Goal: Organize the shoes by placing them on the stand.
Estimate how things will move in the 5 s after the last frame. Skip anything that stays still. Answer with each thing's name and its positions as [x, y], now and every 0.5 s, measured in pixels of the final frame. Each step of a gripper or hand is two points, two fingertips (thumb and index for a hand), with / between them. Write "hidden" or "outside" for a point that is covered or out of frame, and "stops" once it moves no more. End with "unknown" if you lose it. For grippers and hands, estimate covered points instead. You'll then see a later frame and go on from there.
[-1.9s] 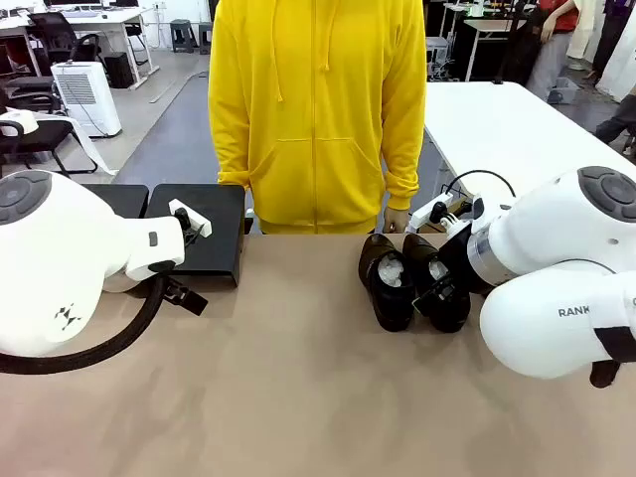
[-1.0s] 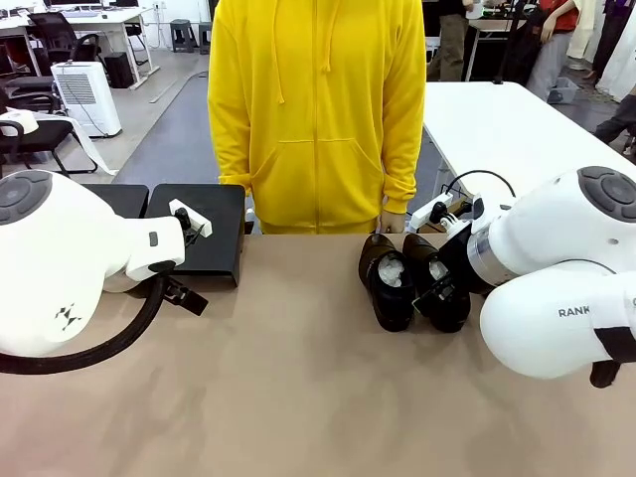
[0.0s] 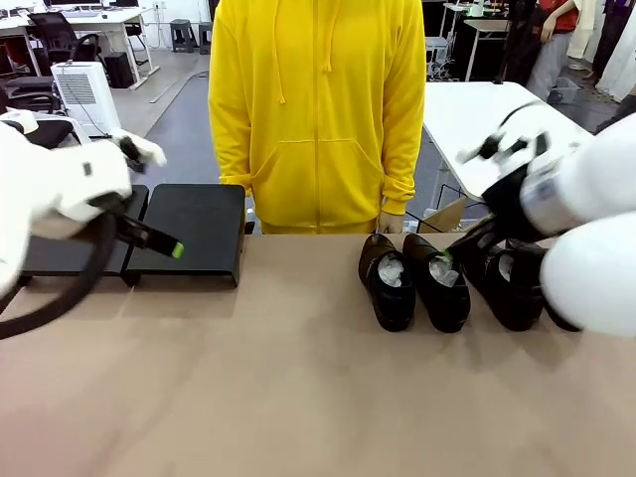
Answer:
black leather shoe: [387, 282] [387, 282] [387, 282] [384, 278] [370, 243] [348, 187] [328, 152] [333, 144] [343, 133] [345, 128] [347, 129]
brown wooden shoe brush: hidden hidden hidden hidden hidden hidden [293, 130] [316, 125] [327, 117] [320, 122] [319, 122]
hand on the left: outside outside outside outside outside outside [284, 150]/[284, 158] [319, 111]/[332, 110] [328, 103]/[346, 100] [324, 108]/[335, 107] [324, 107]/[331, 107]
hand on the right: [380, 233]/[388, 240] [376, 222]/[388, 230] [372, 211]/[388, 220] [368, 245]/[408, 255] [362, 222]/[400, 240] [354, 162]/[374, 191] [345, 124]/[344, 167] [349, 114]/[344, 161] [363, 105]/[350, 153] [367, 103]/[351, 152] [371, 105]/[354, 154]
robot's left gripper: [177, 253]/[136, 234] [97, 212]/[71, 204] [96, 212]/[69, 206] stops
robot's right gripper: [483, 229]/[445, 254] [571, 200]/[539, 216] [599, 213]/[578, 228] [602, 213]/[580, 228] [603, 213]/[580, 228] [598, 219]/[574, 233] [556, 223]/[525, 231] [557, 223]/[525, 230] [554, 243]/[515, 246] [548, 246]/[515, 248] [542, 261]/[517, 260]

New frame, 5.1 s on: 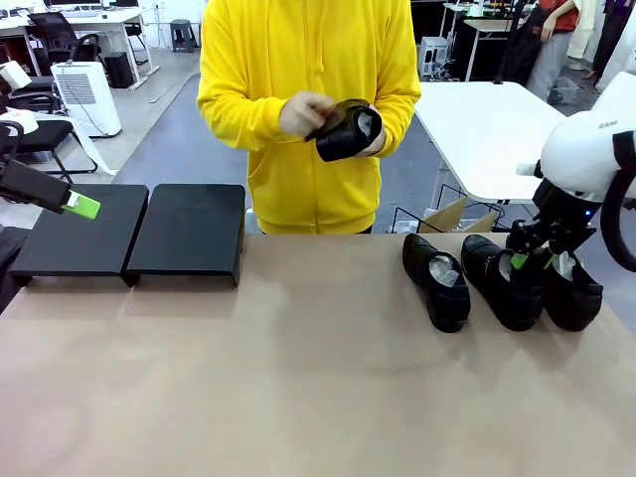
black leather shoe: [349, 130] [340, 143] [339, 124] [335, 138] [331, 156] [328, 175] [324, 184] [319, 179] [321, 173] [343, 171] [349, 160]
black leather shoe with strap: [503, 282] [503, 282] [503, 282] [503, 282] [512, 275] [521, 268] [508, 267] [451, 298] [388, 358] [366, 371] [373, 383]
brown wooden shoe brush: [322, 120] [329, 120] [317, 129] [309, 123] [319, 139] [329, 155] [332, 165] [328, 160] [331, 150] [332, 139] [330, 131]
hand on the left: [326, 104]/[334, 104] [332, 105]/[346, 106] [322, 113]/[330, 117] [316, 112]/[323, 127] [324, 127]/[333, 142] [333, 141]/[343, 158] [335, 149]/[347, 167] [333, 145]/[345, 164] [338, 135]/[351, 154] [341, 119]/[358, 132] [332, 111]/[348, 111]
hand on the right: [372, 106]/[356, 155] [354, 109]/[355, 159] [368, 109]/[340, 142] [354, 116]/[346, 134] [350, 129]/[347, 152] [346, 142]/[349, 171] [341, 150]/[346, 184] [340, 145]/[339, 183] [345, 136]/[341, 173] [356, 128]/[364, 169] [358, 125]/[369, 159]
robot's right gripper: [540, 266]/[516, 266] [537, 283]/[513, 282] [527, 285]/[516, 284] [524, 285]/[522, 285] [536, 263]/[533, 263] [549, 262]/[547, 261] [547, 270]/[544, 270] [484, 293]/[481, 293] [407, 365]/[404, 365] [391, 374]/[384, 373] [400, 377]/[366, 369]

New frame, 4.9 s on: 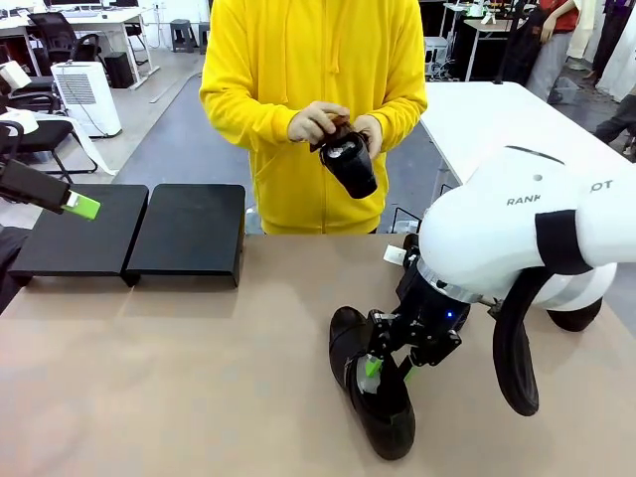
black leather shoe: [348, 162] [351, 151] [361, 145] [368, 139] [372, 132] [376, 133] [380, 136] [385, 141] [400, 143] [408, 145] [408, 127]
brown wooden shoe brush: [330, 132] [332, 127] [336, 121] [336, 117] [338, 113] [336, 112] [344, 117] [346, 129] [341, 132] [348, 116] [354, 109]
hand on the left: [332, 112]/[349, 112] [331, 108]/[342, 108] [334, 103]/[343, 105] [335, 98]/[344, 105] [335, 95]/[348, 95] [338, 96]/[356, 94] [348, 95]/[368, 95] [353, 110]/[372, 112] [346, 116]/[361, 117] [351, 98]/[367, 94] [354, 90]/[362, 96]
hand on the right: [355, 125]/[369, 159] [372, 122]/[372, 160] [381, 117]/[361, 155] [382, 109]/[344, 146] [383, 103]/[336, 142] [386, 107]/[343, 148] [390, 111]/[365, 165] [377, 118]/[379, 172] [387, 119]/[387, 171] [392, 119]/[397, 170] [391, 109]/[381, 146]
robot's left gripper: [93, 212]/[65, 206] [93, 212]/[65, 206] [93, 212]/[65, 206] [93, 212]/[65, 206] [93, 212]/[65, 206] [145, 246]/[113, 251] [156, 252]/[115, 266] [296, 320]/[234, 328] [382, 354]/[316, 356] [434, 362]/[369, 373] [443, 377]/[382, 389]
robot's right gripper: [398, 378]/[369, 372] [419, 367]/[368, 352] [422, 372]/[370, 357] [421, 372]/[369, 357] [424, 370]/[372, 357] [564, 329]/[504, 312] [614, 321]/[553, 289] [607, 320]/[545, 290] stops

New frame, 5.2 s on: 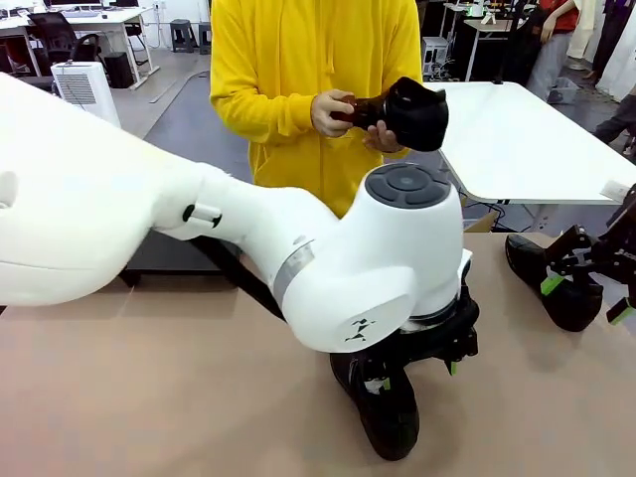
black leather shoe: [406, 114] [398, 122] [389, 131] [383, 138] [388, 140] [385, 137] [368, 113] [336, 139] [347, 133] [376, 124] [363, 145]
black leather shoe with strap: [375, 384] [375, 384] [375, 384] [375, 384] [376, 384] [388, 372] [281, 279] [176, 214] [168, 202] [161, 193] [155, 204]
brown wooden shoe brush: [354, 111] [351, 114] [349, 116] [348, 120] [352, 129] [341, 129] [342, 114] [338, 120] [309, 132] [274, 140] [279, 149]
hand on the left: [353, 94]/[353, 109] [354, 96]/[361, 105] [355, 97]/[369, 100] [356, 101]/[376, 99] [360, 111]/[381, 112] [338, 112]/[351, 109] [347, 100]/[347, 117] [348, 104]/[364, 123] [318, 117]/[324, 138] [276, 126]/[284, 149] [282, 137]/[290, 159]
hand on the right: [390, 102]/[369, 130] [389, 107]/[370, 142] [388, 112]/[372, 154] [386, 115]/[376, 164] [378, 116]/[386, 165] [389, 112]/[368, 155] [381, 112]/[349, 139] [359, 128]/[345, 165] [364, 127]/[349, 162] [365, 113]/[346, 148] [390, 120]/[339, 156]
robot's left gripper: [450, 372]/[390, 383] [445, 371]/[388, 381] [432, 373]/[386, 382] [416, 377]/[398, 380] [404, 380]/[401, 380] [415, 367]/[411, 367] [311, 283]/[308, 283] [192, 225]/[189, 224] [179, 209]/[177, 209] [173, 201]/[171, 200] [168, 213]/[165, 212]

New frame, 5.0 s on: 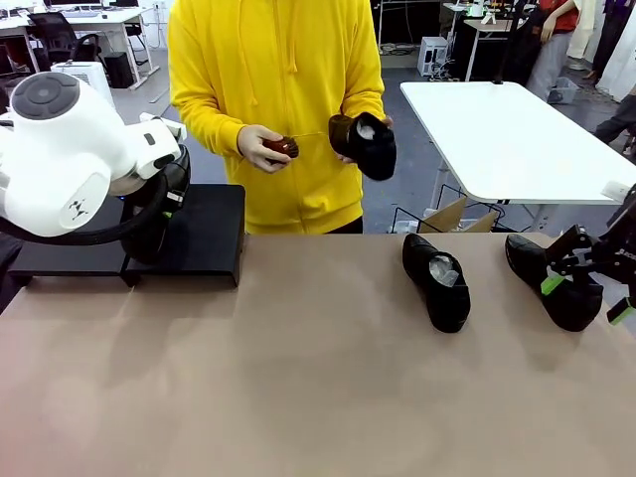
black leather shoe: [363, 145] [370, 213] [382, 277] [384, 284] stops
black leather shoe: [437, 282] [437, 282] [437, 282] [437, 282] [437, 282] [437, 282] [437, 282] [437, 282] [435, 261] [421, 156] [360, 129]
black leather shoe with strap: [155, 204] [149, 210] [157, 217] [161, 222] stops
brown wooden shoe brush: [279, 149] [288, 157] [285, 159] [288, 161] [289, 162] [288, 163] [288, 161] [290, 156] [282, 157] [296, 161] [298, 153]
hand on the left: [282, 137]/[290, 159] [291, 147]/[295, 170] [288, 149]/[289, 173] [291, 151]/[293, 175] [291, 152]/[295, 176] [290, 154]/[296, 177] [290, 152]/[295, 175] [293, 147]/[294, 170] [283, 148]/[283, 171] [299, 152]/[302, 174] [301, 143]/[308, 162]
hand on the right: [390, 120]/[339, 156] [361, 185]/[395, 207] [378, 246]/[407, 268] [382, 250]/[409, 272] [379, 241]/[401, 259] [374, 228]/[386, 237] [381, 224]/[394, 231] [415, 237]/[456, 254] [416, 243]/[456, 262] [424, 132]/[396, 178] [378, 115]/[353, 154]
robot's left gripper: [168, 213]/[165, 212] [162, 219]/[160, 218] [168, 219]/[162, 218] [179, 210]/[151, 202] [184, 205]/[147, 198] [184, 207]/[148, 200] [193, 202]/[155, 196] [216, 215]/[171, 220] [211, 220]/[167, 226] stops
robot's right gripper: [608, 320]/[546, 291] [608, 320]/[546, 291] [608, 320]/[546, 291] [608, 320]/[546, 291] [608, 320]/[546, 291] [608, 320]/[546, 291] [608, 320]/[546, 291] [608, 320]/[546, 291] [602, 316]/[541, 292] [611, 315]/[550, 292] [608, 279]/[550, 264]

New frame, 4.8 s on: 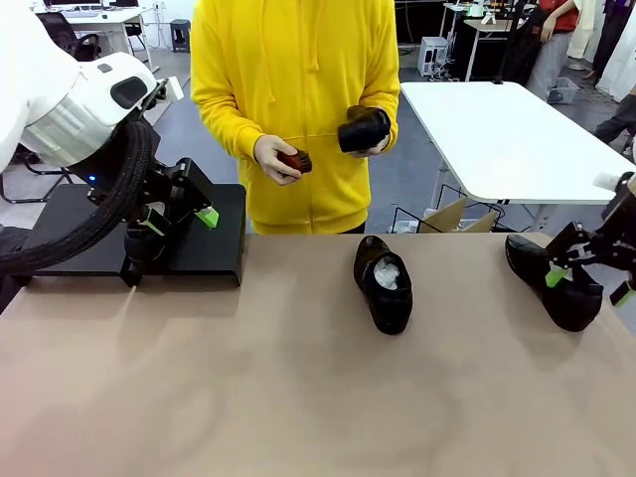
black leather shoe: [364, 129] [354, 130] [345, 130] [340, 128] [344, 120] [344, 120] [347, 118] [347, 124] [347, 130] [346, 130] [347, 142]
black leather shoe with strap: [555, 282] [555, 282] [555, 282] [555, 282] [555, 282] [553, 282] [551, 282] [549, 279] [538, 296] [524, 315] [466, 310]
brown wooden shoe brush: [293, 161] [306, 141] [318, 121] [328, 105] [329, 103] [326, 102] [319, 112] [319, 117] [329, 112] [323, 109] [318, 128]
hand on the left: [296, 152]/[301, 175] [309, 128]/[318, 142] [322, 104]/[334, 109] [333, 85]/[348, 83] [334, 84]/[352, 82] [336, 83]/[351, 89] [330, 93]/[327, 108] [328, 98]/[325, 112] [332, 93]/[347, 93] [329, 91]/[342, 97] [326, 111]/[337, 129]
hand on the right: [382, 116]/[355, 154] [373, 113]/[351, 154] [365, 109]/[347, 154] [361, 106]/[344, 153] [371, 105]/[341, 145] [372, 104]/[343, 146] [372, 104]/[341, 145] [369, 106]/[346, 149] [368, 110]/[354, 154] [365, 117]/[357, 151] [359, 122]/[361, 150]
robot's right gripper: [611, 302]/[551, 282] [592, 260]/[538, 252] [575, 270]/[523, 266] [566, 280]/[517, 277] [556, 284]/[512, 281] [543, 288]/[523, 287] [538, 287]/[535, 287] [536, 275]/[534, 275] [515, 289]/[512, 287] [511, 305]/[509, 304] [449, 299]/[446, 298]

